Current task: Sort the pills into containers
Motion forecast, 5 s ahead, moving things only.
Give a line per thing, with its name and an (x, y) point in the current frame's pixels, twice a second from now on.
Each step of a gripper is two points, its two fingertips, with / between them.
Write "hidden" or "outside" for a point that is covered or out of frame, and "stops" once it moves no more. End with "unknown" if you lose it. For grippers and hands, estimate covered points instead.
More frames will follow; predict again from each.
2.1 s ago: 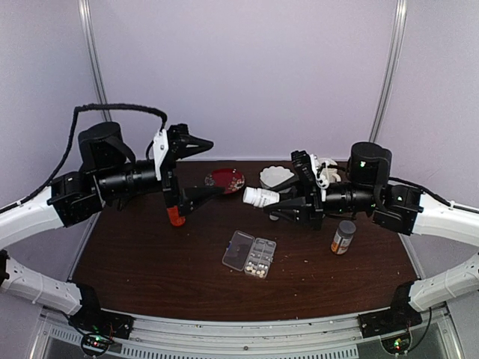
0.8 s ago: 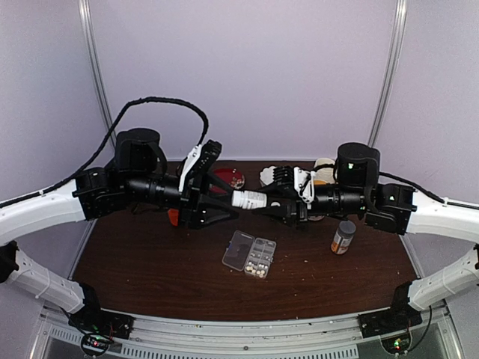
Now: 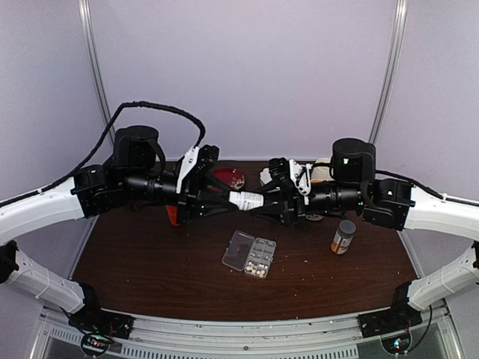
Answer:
white pill bottle: (246, 200) (244, 202) (249, 199) (259, 195) (257, 194) (253, 196) (250, 198) (248, 200) (245, 196) (251, 181) (257, 183)
robot's left gripper: (237, 197)/(236, 208) (232, 195)/(230, 206) (234, 180)/(230, 209) (216, 159)/(225, 208) (235, 174)/(238, 209) (239, 186)/(241, 207) (240, 192)/(241, 202) (238, 195)/(237, 208) (236, 190)/(234, 201) (241, 171)/(239, 177) (239, 170)/(235, 207)
robot's right gripper: (249, 212)/(249, 197) (245, 212)/(245, 201) (255, 202)/(255, 193) (265, 202)/(265, 189) (259, 204)/(259, 188) (254, 205)/(255, 189) (253, 207)/(254, 191) (250, 209)/(251, 195) (248, 205)/(248, 194) (252, 189)/(253, 182) (261, 197)/(261, 189)

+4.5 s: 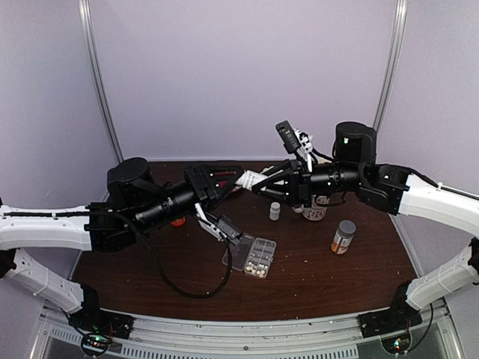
white pill bottle: (251, 181) (257, 183) (261, 185) (258, 188) (255, 190) (255, 190) (255, 191) (255, 193) (252, 194) (239, 227) (214, 288)
robot's left gripper: (241, 171)/(239, 177) (239, 170)/(235, 207) (234, 155)/(240, 194) (245, 179)/(245, 204) (244, 180)/(244, 203) (241, 176)/(241, 200) (243, 184)/(243, 198) (242, 187)/(242, 197) (241, 186)/(239, 200) (230, 197)/(230, 198) (198, 197)/(209, 211)
robot's right gripper: (252, 189)/(253, 182) (261, 197)/(261, 189) (267, 194)/(266, 181) (260, 201)/(259, 187) (259, 201)/(258, 187) (258, 200)/(258, 187) (258, 201)/(258, 187) (256, 202)/(256, 190) (254, 203)/(254, 195) (272, 193)/(286, 176) (290, 207)/(312, 193)

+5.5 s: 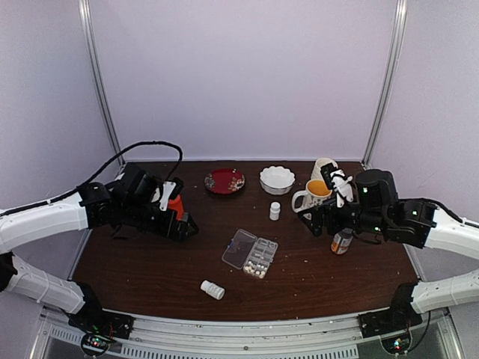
white pill bottle: (213, 290) (213, 290) (213, 290) (213, 290) (213, 290) (214, 289) (206, 252) (201, 220) hidden (213, 227) (212, 231)
robot's left gripper: (172, 225)/(197, 231) (179, 261)/(206, 247) (194, 285)/(213, 268) (202, 298)/(218, 281) (210, 293)/(221, 280) (210, 292)/(219, 282) (200, 252)/(208, 243) (192, 204)/(202, 201) (212, 208)/(221, 211) (213, 220)/(220, 225) (210, 226)/(218, 232)
robot's right gripper: (299, 214)/(324, 203) (301, 212)/(326, 204) (311, 209)/(335, 202) (312, 209)/(335, 202) (313, 210)/(334, 202) (315, 209)/(336, 201) (316, 207)/(336, 200) (317, 209)/(336, 202) (316, 212)/(337, 204) (316, 212)/(337, 206) (312, 214)/(336, 208)

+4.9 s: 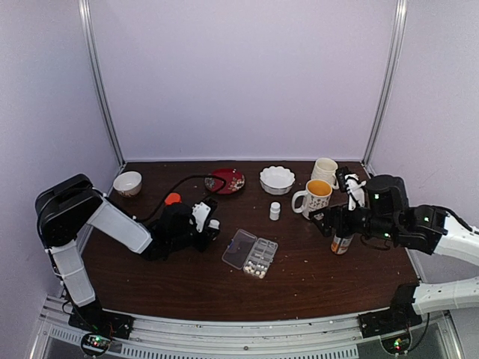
pill bottle with orange and white label: (343, 238) (343, 238) (343, 238) (343, 238) (343, 237) (334, 228) (306, 212) (277, 214) (273, 207) (268, 208) (265, 213)
gray bottle cap: hidden (347, 228) (347, 228) (347, 228) (347, 227) (341, 219) (322, 204) (296, 204) (292, 197) (287, 198) (284, 204)
robot's left gripper: (211, 226)/(218, 231) (205, 232)/(221, 244) (205, 231)/(222, 244) (199, 220)/(218, 233) (190, 210)/(210, 224) (197, 212)/(216, 230) (224, 189)/(246, 220) (242, 196)/(259, 235) (249, 201)/(264, 242) (256, 201)/(268, 234) (258, 211)/(264, 230)
robot's right gripper: (310, 215)/(334, 209) (325, 218)/(351, 210) (339, 228)/(365, 222) (336, 230)/(359, 227) (338, 232)/(355, 230) (339, 221)/(354, 219) (312, 206)/(320, 205) (289, 209)/(294, 206) (287, 199)/(293, 196) (278, 204)/(284, 200) (276, 209)/(286, 201)

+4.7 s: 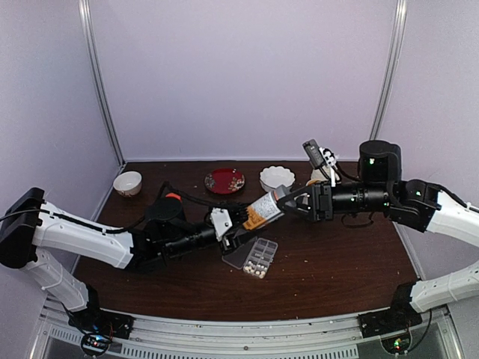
pill bottle with orange and white label: (266, 209) (264, 217) (263, 223) (262, 229) (263, 238) (265, 241) (264, 236) (260, 229) (257, 224) (258, 227) (259, 230)
gray bottle cap: (284, 199) (284, 209) (283, 216) (281, 223) (284, 232) (286, 236) (285, 231) (281, 224) (278, 220) (279, 222) (280, 225)
robot's left gripper: (258, 207)/(265, 227) (255, 214)/(261, 235) (254, 222)/(259, 243) (256, 226)/(259, 247) (257, 238)/(257, 257) (260, 245)/(256, 263) (255, 230)/(253, 251) (250, 222)/(251, 243) stops
robot's right gripper: (278, 204)/(284, 200) (278, 208)/(288, 200) (279, 228)/(288, 219) (281, 232)/(286, 221) (288, 243)/(280, 219) (290, 262)/(276, 224) (303, 238)/(303, 189) (281, 232)/(294, 214) (273, 221)/(286, 213) (272, 223)/(280, 219) (279, 233)/(275, 209)

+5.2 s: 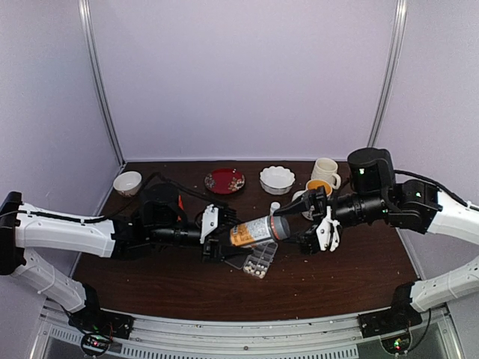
pill bottle with orange and white label: (259, 231) (253, 234) (246, 236) (247, 238) (248, 239) (246, 241) (245, 242) (247, 240) (248, 241) (251, 242) (252, 241)
gray bottle cap: (280, 227) (286, 212) (292, 197) hidden hidden hidden hidden hidden hidden hidden hidden
robot's left gripper: (251, 229)/(251, 250) (245, 237)/(243, 256) (240, 238)/(241, 255) (236, 247)/(241, 261) (236, 245)/(243, 256) (235, 251)/(242, 262) (234, 250)/(241, 261) (238, 243)/(245, 255) (236, 245)/(244, 256) (236, 247)/(243, 258) (241, 246)/(248, 257)
robot's right gripper: (283, 236)/(276, 214) (290, 229)/(284, 212) (288, 208)/(293, 184) (267, 222)/(278, 213) (255, 236)/(266, 231) (249, 229)/(259, 227) (253, 230)/(264, 229) (265, 228)/(276, 227) (263, 229)/(275, 227) (261, 235)/(273, 233) (267, 225)/(279, 223)

